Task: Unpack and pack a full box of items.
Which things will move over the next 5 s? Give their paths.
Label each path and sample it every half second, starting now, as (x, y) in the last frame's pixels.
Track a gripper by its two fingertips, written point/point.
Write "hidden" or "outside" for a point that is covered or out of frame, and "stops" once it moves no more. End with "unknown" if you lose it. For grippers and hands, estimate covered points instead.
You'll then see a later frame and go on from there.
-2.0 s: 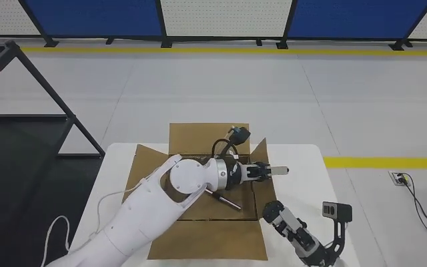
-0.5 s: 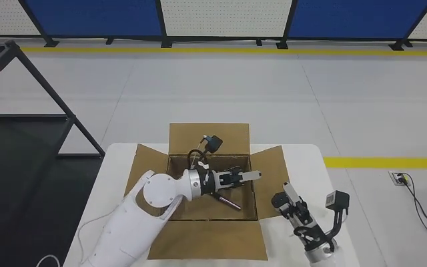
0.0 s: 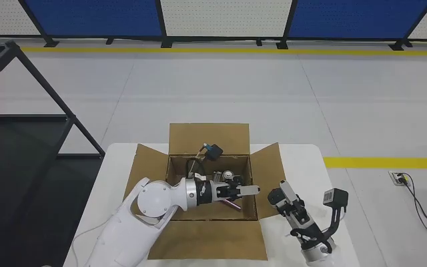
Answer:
robot's left gripper: (242, 184)/(259, 189) (242, 184)/(259, 189) (241, 184)/(259, 189) (242, 184)/(259, 189) (242, 184)/(259, 189) (220, 160)/(221, 166) (215, 158)/(213, 164) (185, 149)/(171, 150) (178, 150)/(163, 149) stops

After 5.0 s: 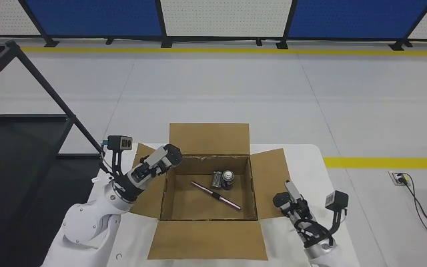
robot's left gripper: (178, 150)/(163, 149) (178, 150)/(163, 149) (178, 150)/(163, 149) (178, 150)/(163, 149) (159, 146)/(139, 138) (144, 155)/(122, 143) (144, 155)/(122, 143) (137, 156)/(110, 142) (131, 160)/(100, 145) (128, 158)/(95, 143) (120, 163)/(84, 146)
robot's right gripper: (289, 181)/(278, 195) (289, 182)/(279, 196) (287, 184)/(277, 200) (289, 186)/(279, 202) (285, 182)/(278, 198) (282, 178)/(276, 195) (281, 178)/(275, 195) (248, 179)/(255, 186) (229, 172)/(241, 179) (212, 179)/(236, 180) (201, 174)/(234, 177)

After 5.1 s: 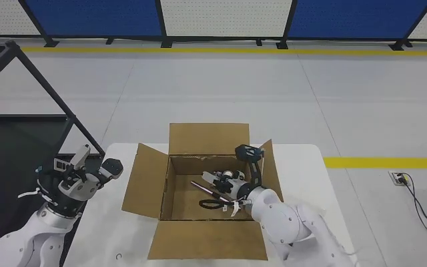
robot's right gripper: (201, 174)/(234, 177) (199, 180)/(235, 178) (197, 176)/(234, 174) (198, 177)/(234, 175) (204, 183)/(241, 177) (205, 181)/(241, 174) (209, 182)/(244, 176) (209, 180)/(244, 174) (212, 179)/(242, 175) (219, 177)/(236, 175) (221, 178)/(234, 176)

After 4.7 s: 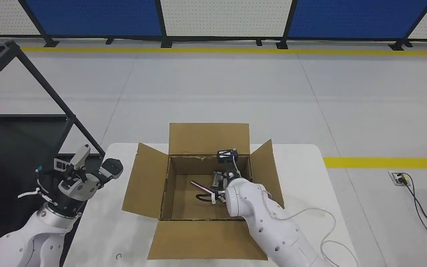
small spray can: (228, 180) (227, 180) (225, 179) (225, 179) (225, 180) (222, 180) (224, 180) (226, 180) (243, 185) (245, 184) (250, 184)
robot's left gripper: (120, 163)/(84, 146) (120, 163)/(84, 146) (120, 163)/(84, 146) (120, 163)/(84, 146) (111, 163)/(70, 147) (111, 165)/(72, 149) (110, 169)/(69, 153) (111, 169)/(70, 153) (108, 166)/(67, 149) stops
robot's right gripper: (221, 178)/(234, 176) (220, 178)/(233, 176) (217, 176)/(231, 174) (216, 175)/(230, 173) (215, 177)/(231, 174) (212, 177)/(229, 173) (211, 179)/(229, 174) (215, 180)/(234, 175) (234, 185)/(252, 181) (236, 185)/(255, 181) (243, 184)/(261, 181)

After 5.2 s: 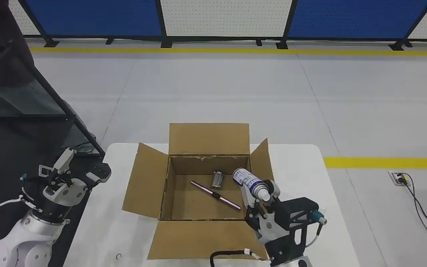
small spray can: (252, 184) (252, 184) (264, 187) (299, 201) (318, 207) (318, 214) (315, 226) (314, 234) (312, 236) (310, 235) (309, 233)
robot's left gripper: (108, 166)/(67, 149) (108, 166)/(67, 149) (114, 163)/(75, 145) (117, 160)/(83, 138) stops
robot's right gripper: (243, 184)/(261, 181) (243, 184)/(261, 181) (259, 182)/(278, 182) (296, 197)/(310, 200) (316, 204)/(331, 210) (309, 206)/(324, 212) (311, 217)/(327, 224) (311, 230)/(327, 237) (308, 232)/(324, 237) (303, 230)/(319, 235) (302, 226)/(317, 231)

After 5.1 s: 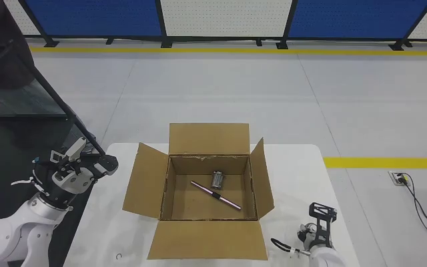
robot's left gripper: (116, 160)/(81, 138) (116, 160)/(81, 138) (116, 160)/(81, 138) (116, 160)/(81, 138) (114, 160)/(75, 140) (110, 161)/(68, 142) (110, 161)/(68, 142) (111, 157)/(67, 138) (108, 155)/(63, 136) stops
robot's right gripper: (302, 226)/(317, 231) (292, 219)/(333, 234) (294, 206)/(347, 219) (293, 205)/(347, 218) (280, 176)/(335, 183) (212, 175)/(268, 162) (190, 171)/(241, 158) (183, 176)/(229, 163) (185, 179)/(224, 173) (187, 177)/(226, 173) (193, 183)/(229, 179)

